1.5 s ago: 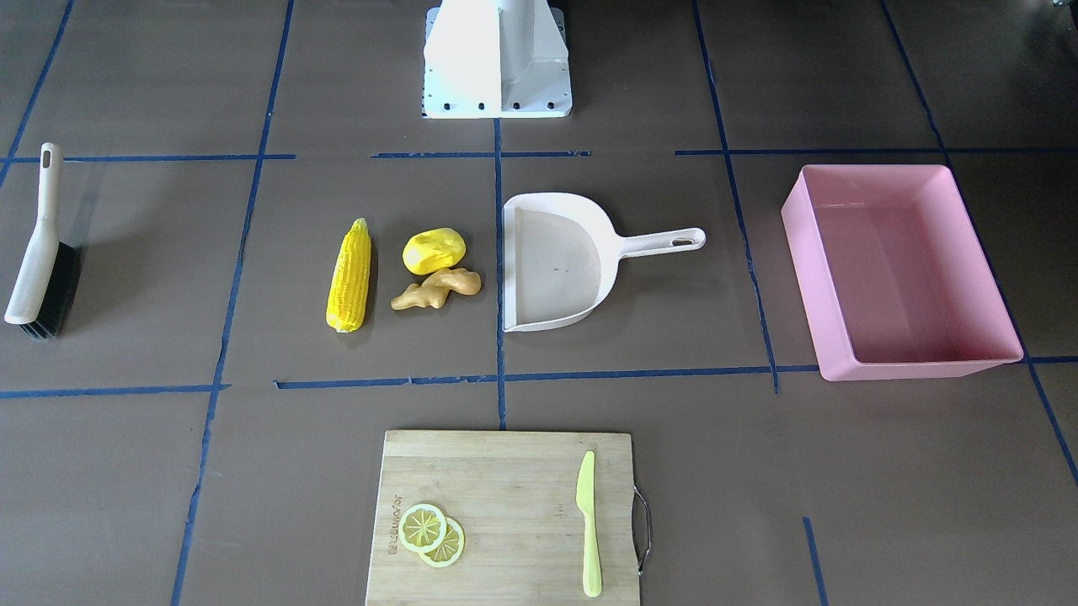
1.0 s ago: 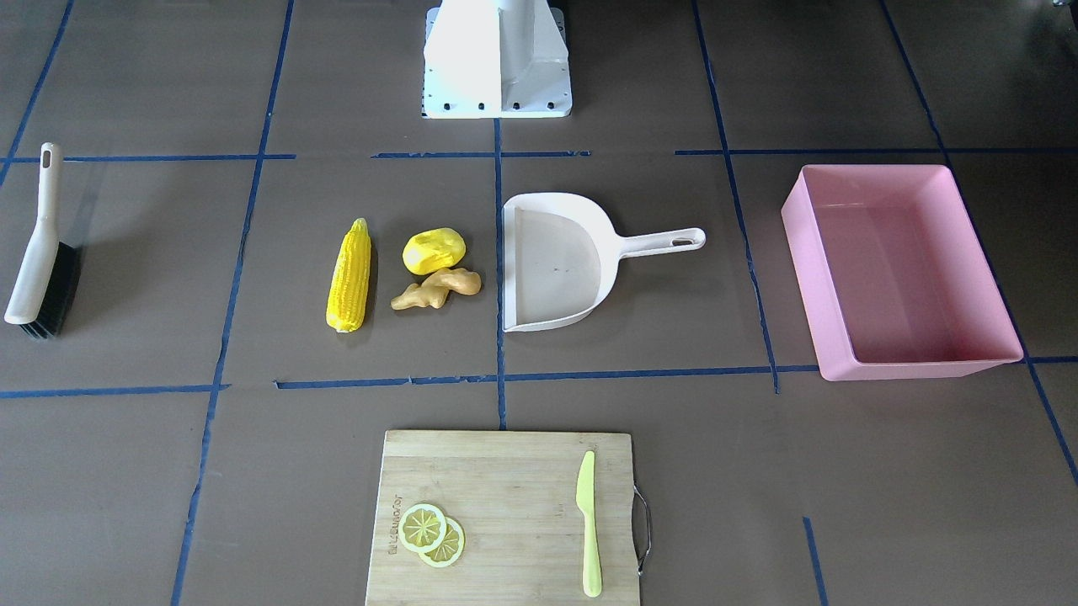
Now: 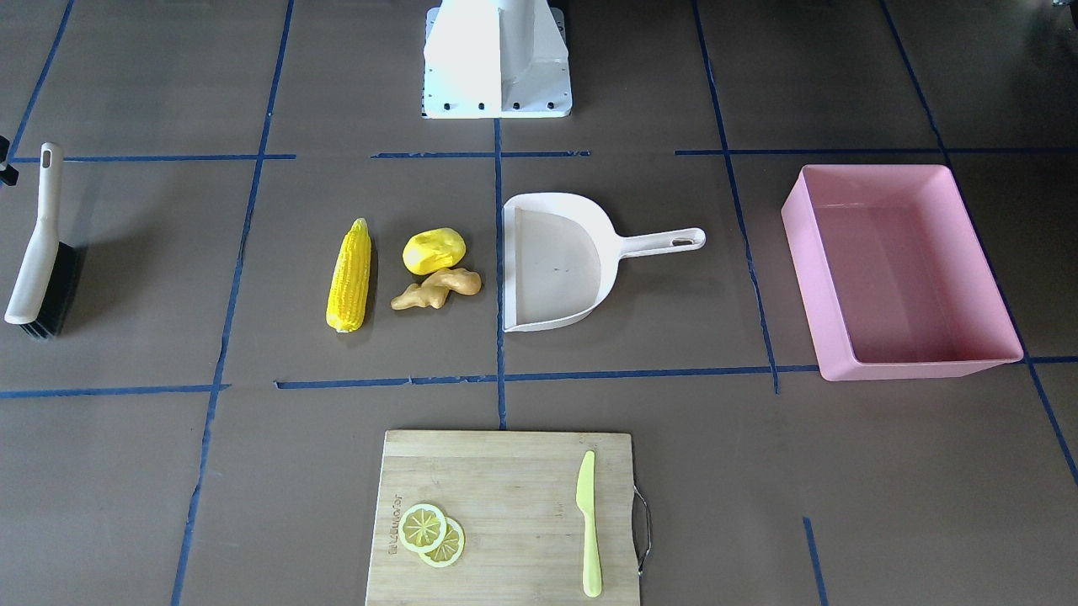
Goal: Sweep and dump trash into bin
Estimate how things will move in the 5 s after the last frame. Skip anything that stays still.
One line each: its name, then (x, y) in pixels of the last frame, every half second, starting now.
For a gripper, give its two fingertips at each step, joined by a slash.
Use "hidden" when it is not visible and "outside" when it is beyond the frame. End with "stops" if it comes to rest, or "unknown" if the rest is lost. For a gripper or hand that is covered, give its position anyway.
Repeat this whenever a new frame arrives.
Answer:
robot's left gripper: outside/(1076, 184) outside/(1076, 184) outside/(1076, 184) outside/(1076, 184) outside/(1076, 185) outside outside outside/(1064, 237) (993, 296)/(933, 245) (804, 287)/(770, 228) (692, 272)/(672, 215)
robot's right gripper: (5, 189)/outside (53, 208)/outside (76, 211)/(13, 214) (84, 209)/(26, 213) (66, 214)/(48, 215) (68, 214)/(51, 216) stops

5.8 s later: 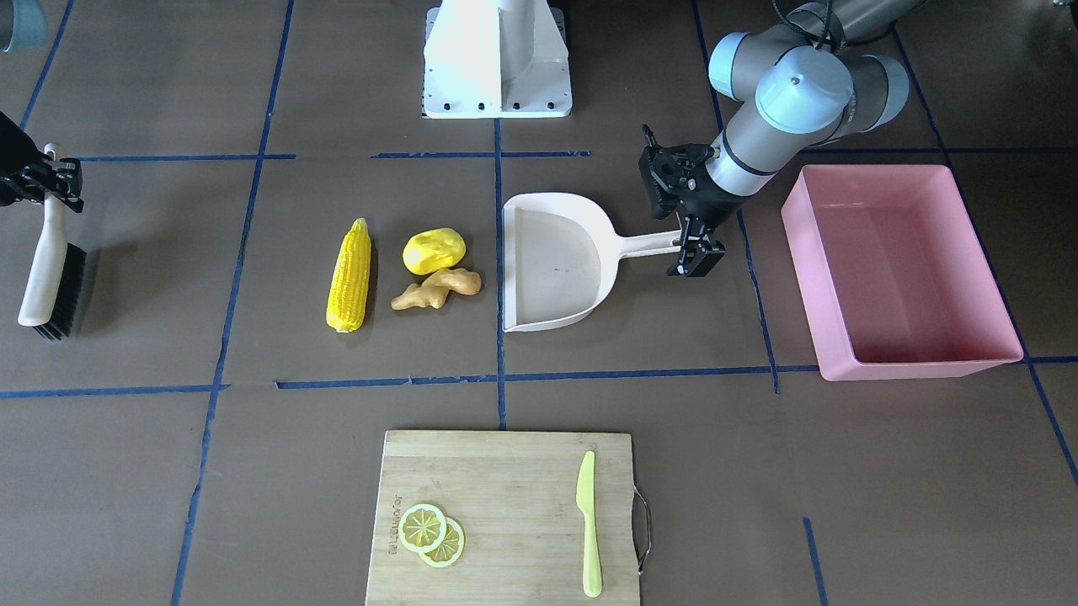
white brush with black bristles: (51, 261) (49, 259) (48, 259) (48, 259) (47, 259) (47, 259) (47, 259) (66, 260) (115, 262) (164, 265) (226, 266)
robot's left gripper: (669, 273)/(654, 220) (653, 269)/(642, 219) (649, 274)/(639, 225) (651, 276)/(642, 235) (650, 267)/(646, 249) stops
robot's right gripper: (74, 215)/(56, 217) (72, 215)/(55, 216) (71, 214)/(54, 216) (71, 214)/(54, 215) (71, 214)/(54, 215) (71, 214)/(54, 215) (71, 214)/(54, 215) (72, 214)/(55, 216) (84, 215)/(67, 216) (155, 218)/(140, 219) (258, 222)/(243, 223)

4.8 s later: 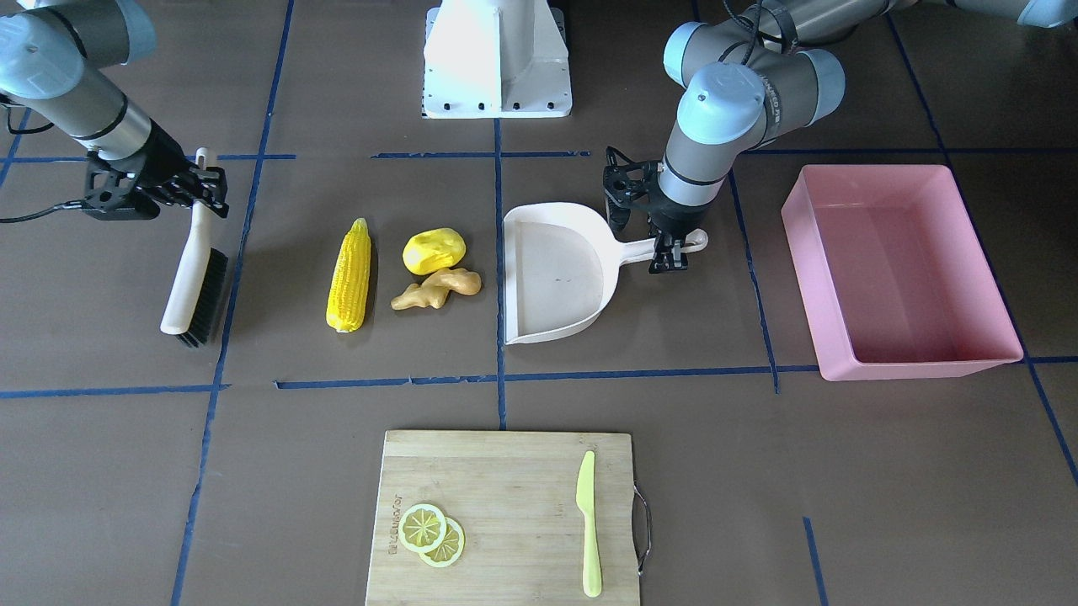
white brush with black bristles: (195, 266) (278, 266) (306, 259) (331, 254) (358, 250) (385, 246) (400, 240) (415, 235) (434, 235) (453, 237) (471, 238)
yellow corn cob: (349, 278) (349, 278) (349, 278) (360, 278) (383, 278) (405, 278) (422, 275) (439, 271) (457, 273) (475, 276) (494, 278)
yellow potato: (433, 251) (433, 251) (433, 251) (438, 250) (447, 248) (457, 246) (472, 243) (488, 239) (505, 238) (522, 237) (537, 236)
ginger root: (438, 290) (438, 290) (438, 290) (441, 290) (446, 292) (452, 293) (462, 298) (472, 302) (485, 306) (498, 309) (516, 309)
robot's right gripper: (219, 219)/(204, 219) (305, 221)/(290, 221) (334, 211)/(319, 211) (351, 202)/(336, 202) (385, 190)/(370, 190) (406, 185)/(391, 185) (425, 182)/(410, 182) (440, 177)/(425, 177) (457, 174)/(442, 174) (475, 177)/(460, 177) (496, 179)/(481, 179)

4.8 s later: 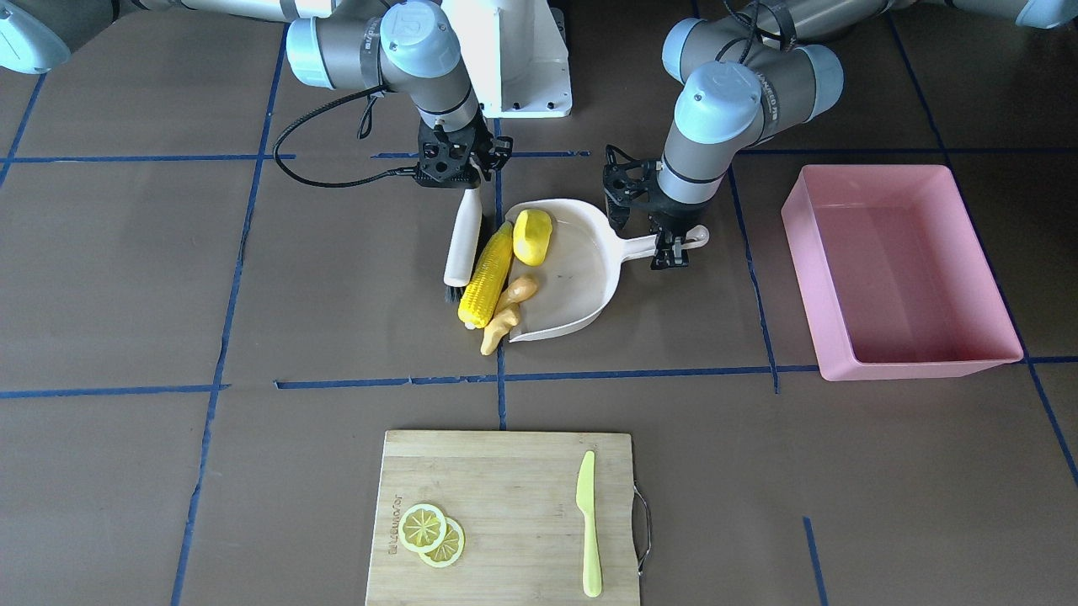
white brush with black bristles: (465, 237) (483, 239) (500, 240) (514, 241) (524, 239) (531, 236) (539, 232) (542, 228) (529, 224) (513, 220) (495, 218)
yellow corn cob: (487, 278) (507, 278) (526, 278) (541, 278) (549, 278) (551, 278) (554, 278) (554, 278) (547, 278) (538, 278) (530, 278)
yellow potato: (532, 236) (546, 236) (559, 236) (574, 237) stops
ginger root: (507, 311) (532, 305) (557, 299) (574, 296) (581, 296) (585, 296) (589, 296) (590, 296) (585, 297) (581, 297) (576, 298)
robot's right gripper: (488, 179)/(473, 178) (506, 180)/(491, 180) (515, 182)/(500, 183) (530, 183)/(515, 184) (539, 179)/(524, 181) (548, 176)/(533, 177) (554, 173)/(539, 175) (557, 168)/(541, 170) (548, 165)/(532, 167) (536, 168)/(520, 169) (509, 159)/(493, 160)

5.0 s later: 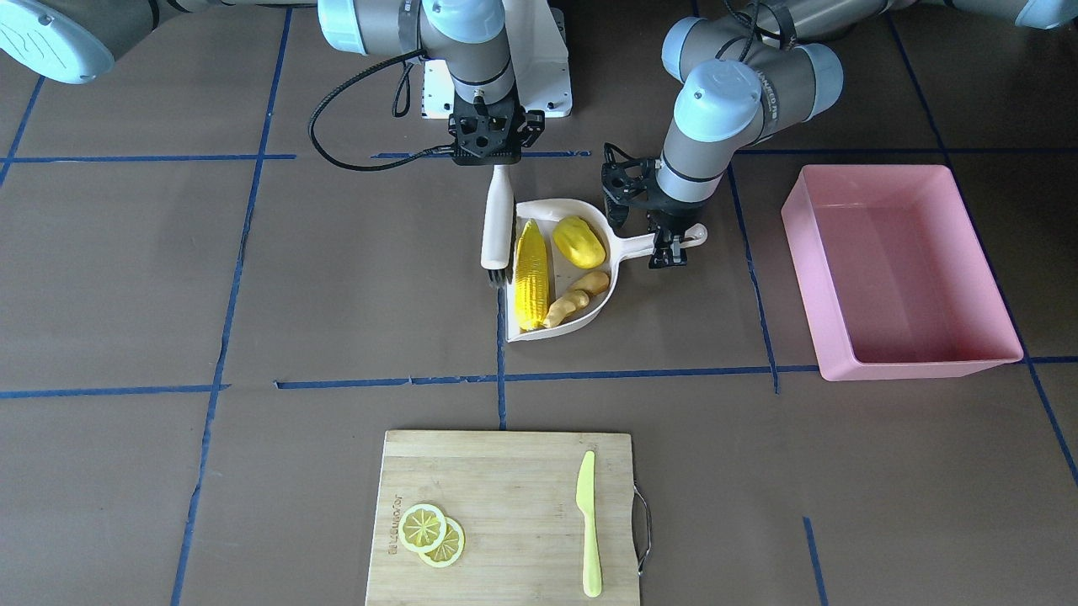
white brush with black bristles: (499, 217) (464, 231) (430, 244) (403, 255) stops
white dustpan: (571, 266) (569, 266) (567, 266) (565, 263) (577, 255) (671, 262) (766, 270) (859, 280) (941, 308) (973, 300) (1006, 292)
yellow corn cob: (531, 278) (527, 277) (523, 277) (521, 273) (537, 266) (636, 274) (735, 283) (832, 295) (918, 323) (937, 311) (956, 300)
yellow potato: (578, 242) (575, 242) (573, 242) (571, 239) (585, 228) (678, 234) (771, 239) (862, 247) (941, 271) (976, 264) (1011, 257)
ginger root: (576, 298) (574, 298) (571, 298) (570, 296) (586, 289) (686, 298) (786, 307) (885, 318) (977, 342) (1007, 331) (1037, 321)
robot's left gripper: (652, 267)/(649, 250) (653, 267)/(649, 250) (654, 268)/(650, 251) (646, 265)/(642, 248) (653, 259)/(649, 240) (722, 258)/(716, 238) (837, 273)/(828, 252) (951, 286)/(939, 265) (1037, 301)/(1020, 281) outside/(1076, 281) outside
robot's right gripper: (513, 158)/(497, 159) (455, 177)/(439, 178) (417, 193)/(401, 194) (410, 196)/(394, 197) stops

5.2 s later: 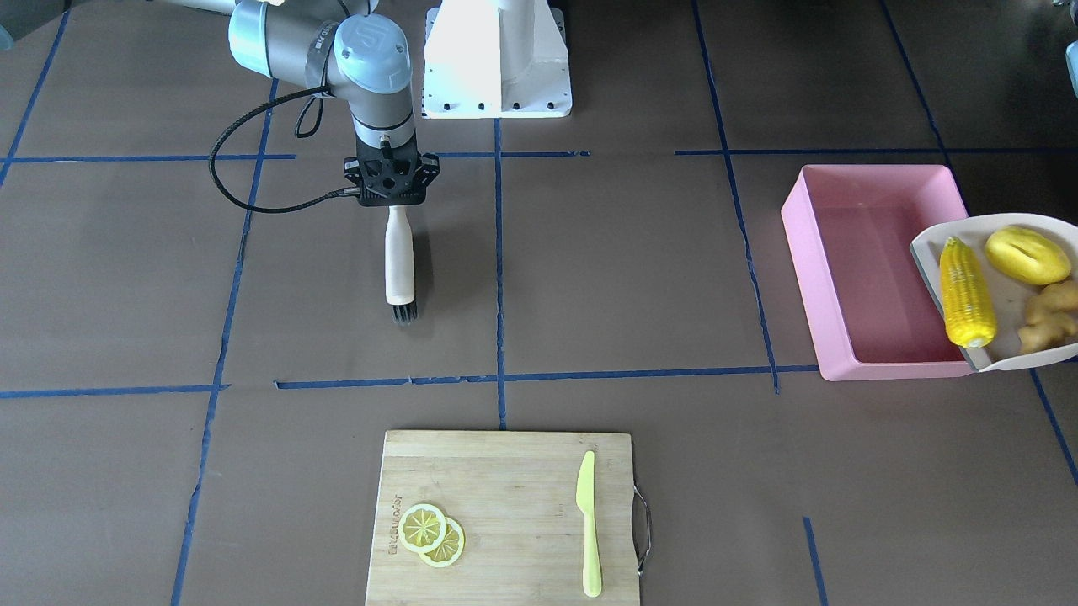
white dustpan: (1021, 288) (1032, 289) (1044, 290) (1053, 292) (1055, 295) (1057, 298) (1053, 300) (1052, 297) (1064, 290) (1075, 283) (1075, 285)
yellow corn cob: (965, 295) (919, 295) (872, 295) (837, 295) stops
yellow potato: (1027, 254) (1018, 254) (1009, 253) (1003, 253) (1005, 257) (1006, 261) (1003, 263) (1002, 259) (1011, 250) (1020, 241) (963, 299)
ginger root: (1051, 316) (982, 305) (914, 293) (862, 284) stops

